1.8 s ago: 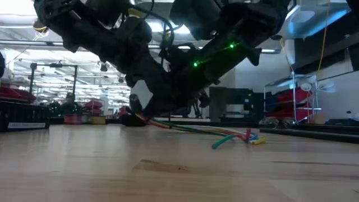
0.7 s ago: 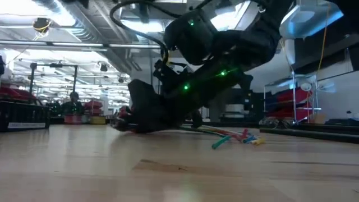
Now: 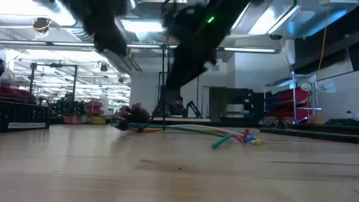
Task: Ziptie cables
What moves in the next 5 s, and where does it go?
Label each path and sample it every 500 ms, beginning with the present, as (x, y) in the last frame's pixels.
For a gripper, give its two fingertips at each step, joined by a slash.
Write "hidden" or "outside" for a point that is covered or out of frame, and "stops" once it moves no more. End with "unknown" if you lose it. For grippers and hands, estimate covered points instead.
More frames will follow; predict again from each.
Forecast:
black slotted cable tray: (17, 116) (17, 116) (17, 116) (17, 116) (17, 116) (17, 116) (17, 116) (17, 116) (22, 116) (47, 112) (72, 107)
left gripper: (121, 57)/(126, 54) (120, 82)/(125, 79) (125, 99)/(133, 95) (130, 115)/(141, 111) (133, 127)/(146, 123) (127, 116)/(140, 113) (105, 84)/(111, 81) (48, 101)/(57, 99) (6, 115)/(17, 113) (23, 113)/(33, 110) (55, 107)/(65, 103)
right gripper: (165, 94)/(171, 95) (222, 47)/(226, 47) (227, 63)/(231, 63) (233, 79)/(236, 80) (236, 91)/(240, 92) (229, 85)/(233, 87) (204, 78)/(209, 81) (172, 82)/(177, 86) (149, 87)/(154, 90) (165, 85)/(169, 87) (181, 66)/(185, 70)

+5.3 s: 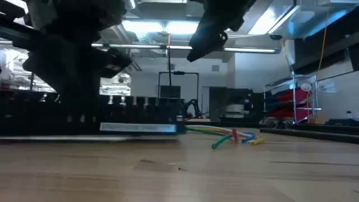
zip-tied multicolored cable bundle: (192, 130) (192, 130) (200, 118) (208, 106) (216, 94) (204, 75) (192, 56) (187, 45) (191, 42) (196, 33) (181, 31)
black slotted cable tray: (87, 114) (96, 123) stops
left gripper: (74, 115)/(84, 111) (125, 74)/(130, 71) (127, 73)/(134, 71) (130, 72)/(138, 71) (132, 71)/(141, 70) outside outside outside outside outside outside
right gripper: (186, 58)/(191, 62) (192, 71)/(196, 73) (192, 68)/(196, 71) (192, 65)/(196, 69) (192, 62)/(196, 67) (190, 47)/(194, 56) (188, 33)/(192, 44) (178, 22)/(187, 37) (173, 34)/(186, 44) (185, 49)/(192, 52) (178, 44)/(183, 48)

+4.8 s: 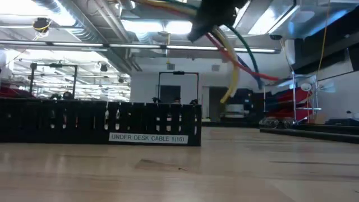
zip-tied multicolored cable bundle: (199, 27) (154, 40) (119, 65) (112, 88) (103, 99) (99, 115) (143, 124) (167, 128) (177, 131) stops
black slotted cable tray: (98, 122) (97, 122) (97, 122) (96, 122) (85, 122) (88, 115) (120, 117) (140, 120) (150, 123) (153, 125) (153, 125)
left gripper: outside (25, 7)/(36, 6) outside outside outside outside outside (0, 118)/(8, 115) (1, 119)/(11, 116) (23, 72)/(32, 69) (53, 39)/(58, 37)
right gripper: (187, 38)/(192, 42) (161, 54)/(167, 58) (128, 77)/(134, 82) (112, 105)/(118, 109) (118, 118)/(126, 121) (120, 77)/(127, 83) (165, 92)/(172, 94) (141, 76)/(147, 82) (128, 73)/(135, 80) (162, 52)/(168, 56) (234, 31)/(239, 33)

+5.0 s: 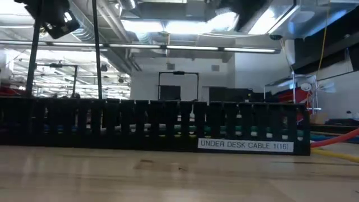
long black tray cover: (314, 135) (314, 135) (314, 135) (314, 135) (314, 135) (314, 135) (314, 135) (314, 135) (314, 135) (313, 135) (309, 130)
left gripper: (53, 39)/(58, 37) (90, 48)/(95, 45) (93, 53)/(99, 50) (91, 55)/(96, 52) (88, 58)/(94, 55) (86, 59)/(91, 57) (86, 59)/(91, 57) (86, 59)/(91, 57) (86, 59)/(91, 57) (87, 59)/(92, 57) (91, 50)/(96, 47)
right gripper: (234, 31)/(239, 33) (293, 86)/(301, 88) (275, 117)/(287, 121) (274, 121)/(285, 125) (273, 125)/(283, 129) (273, 128)/(282, 133) (269, 127)/(279, 132) (265, 124)/(276, 129) (259, 127)/(270, 132) (258, 129)/(266, 133) (251, 119)/(258, 124)

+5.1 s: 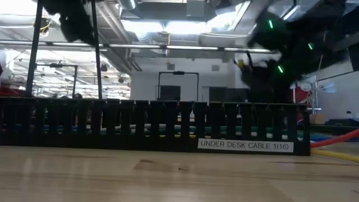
zip-tied multicolored cable bundle: (179, 132) (179, 132) (181, 135) (181, 135) (173, 135) (161, 135) (151, 136) stops
black slotted cable tray: (153, 125) (153, 125) (158, 127) (158, 127) (147, 127) (129, 127) (115, 126) stops
long black tray cover: (307, 128) (294, 95) (289, 117) (283, 132) (280, 139) (279, 140) (277, 139) (275, 128) (272, 116) (270, 62) (263, 28)
left gripper: (92, 47)/(97, 44) (108, 11)/(113, 9) (173, 11)/(179, 9) (158, 85)/(168, 83) (133, 116)/(145, 114) (102, 119)/(113, 116) (82, 111)/(92, 108) (105, 63)/(113, 60) (128, 15)/(134, 12) outside outside
right gripper: (250, 116)/(257, 122) (206, 70)/(217, 76) (225, 50)/(229, 57) (260, 61)/(265, 65) (268, 80)/(275, 83) (259, 103)/(269, 106) (252, 120)/(265, 124) (261, 117)/(271, 120) (269, 113)/(277, 117) (256, 52)/(266, 59) (240, 13)/(251, 20)

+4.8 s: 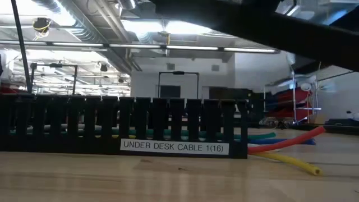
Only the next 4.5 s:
long black tray cover: (269, 29) (253, 27) (237, 26) (229, 25) (232, 24) (231, 24) (233, 27) (254, 39) (294, 30) (306, 27)
left gripper: outside outside outside (134, 9)/(139, 7) (135, 9)/(140, 7) (135, 9)/(140, 7) (136, 8)/(141, 7) outside (158, 31)/(164, 28) (170, 81)/(178, 78)
right gripper: (248, 16)/(259, 24) (227, 10)/(238, 16) (206, 4)/(217, 8) (192, 2)/(203, 4) (189, 6)/(200, 5) (188, 6)/(200, 5) (189, 4)/(200, 4) (193, 4)/(203, 1) (225, 20)/(223, 5) (252, 35)/(240, 14)

